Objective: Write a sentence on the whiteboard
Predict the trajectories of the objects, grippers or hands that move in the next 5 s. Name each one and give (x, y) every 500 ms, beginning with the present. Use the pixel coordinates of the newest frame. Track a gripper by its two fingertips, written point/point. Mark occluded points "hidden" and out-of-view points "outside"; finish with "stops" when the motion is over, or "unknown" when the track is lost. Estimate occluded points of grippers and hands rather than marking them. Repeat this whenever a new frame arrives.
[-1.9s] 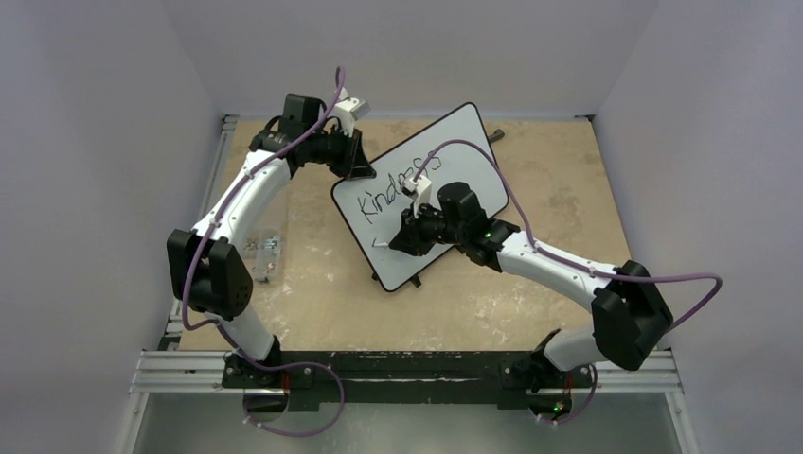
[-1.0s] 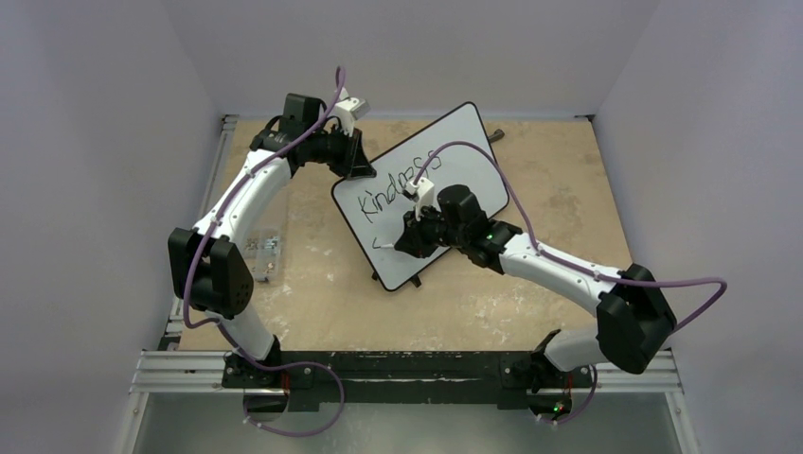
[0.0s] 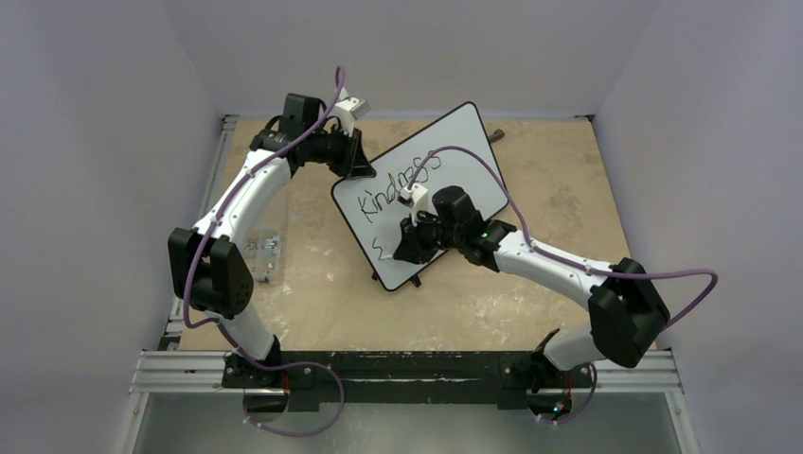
white marker pen: (398, 256) (393, 246) (393, 238) (401, 236) (401, 238) (401, 240) (403, 236) (404, 230) (399, 229) (400, 232) (405, 233)
robot's right gripper: (396, 254)/(397, 252) (388, 243)/(390, 241) (391, 236)/(392, 234) (401, 234)/(403, 232) (400, 236)/(403, 234) (399, 237)/(401, 235) (401, 234)/(404, 232) (403, 227)/(406, 225) (398, 225)/(400, 223) (397, 228)/(400, 226) (405, 240)/(408, 238)

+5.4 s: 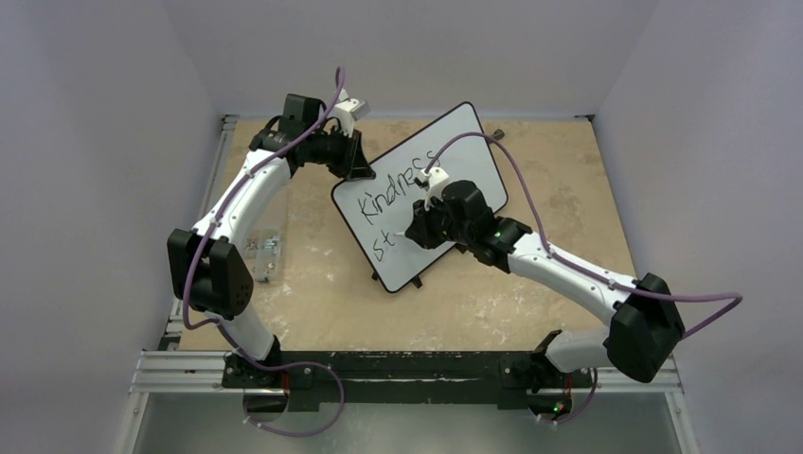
white marker pen: (409, 233) (409, 227) (411, 226) (411, 231) (410, 237) (412, 229) (412, 227) (415, 232) (416, 226) (415, 218) (416, 218)
robot's right gripper: (408, 232)/(410, 230) (409, 225)/(412, 223) (410, 225)/(412, 223) (407, 226)/(410, 225) (408, 235)/(411, 233) (410, 226)/(413, 225) (408, 221)/(411, 220) (414, 234)/(416, 232) (414, 222)/(417, 220) (414, 214)/(417, 213) (415, 214)/(418, 213)

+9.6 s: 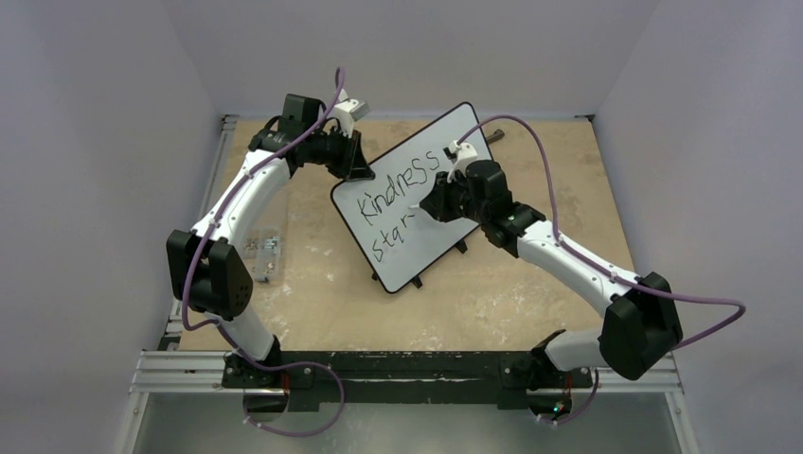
white marker pen: (424, 206) (425, 210) (429, 221) (431, 215) (435, 209) (448, 204) (455, 202) (455, 203) (459, 207) (460, 212) (464, 217)
robot's right gripper: (423, 202)/(426, 201) (422, 203)/(424, 202) (427, 219)/(430, 218) (430, 213)/(433, 213) (433, 209)/(436, 208) (446, 199)/(449, 199) (454, 198)/(456, 198) (452, 200)/(455, 200) (457, 203)/(459, 202) (459, 208)/(462, 208) (462, 216)/(465, 216)

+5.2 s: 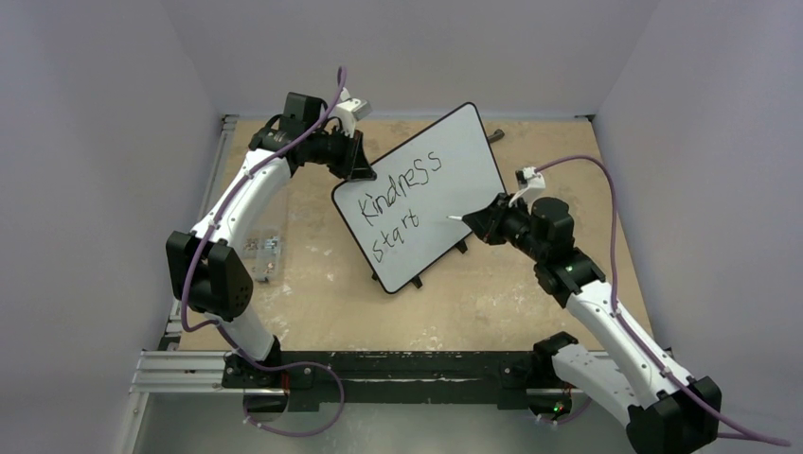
white marker pen: (467, 219) (464, 219) (460, 221) (462, 218) (463, 218) (463, 218) (464, 217) (460, 210) (456, 202) (452, 202) (455, 209)
robot's right gripper: (466, 216)/(468, 216) (463, 216)/(466, 216) (460, 218)/(462, 218) (460, 215)/(463, 214) (461, 217)/(463, 217) (461, 220)/(464, 219) (464, 216)/(466, 215) (466, 210)/(469, 210) (455, 200)/(458, 200) (449, 198)/(452, 198) (453, 207)/(456, 207)

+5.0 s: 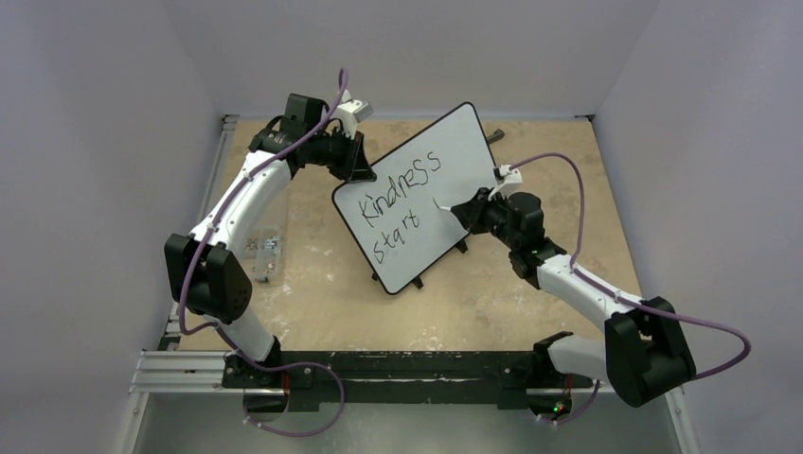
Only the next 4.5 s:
white marker pen: (455, 209) (454, 198) (456, 200) (459, 200) (459, 189) (464, 188) (463, 192) (465, 197) (462, 190) (459, 187)
robot's right gripper: (453, 208)/(456, 207) (453, 194)/(456, 194) (456, 201)/(458, 201) (458, 195)/(460, 194) (456, 187)/(459, 187) (463, 185)/(466, 185) (461, 190)/(464, 190) (463, 199)/(466, 199) (459, 181)/(462, 181) (457, 183)/(460, 183)

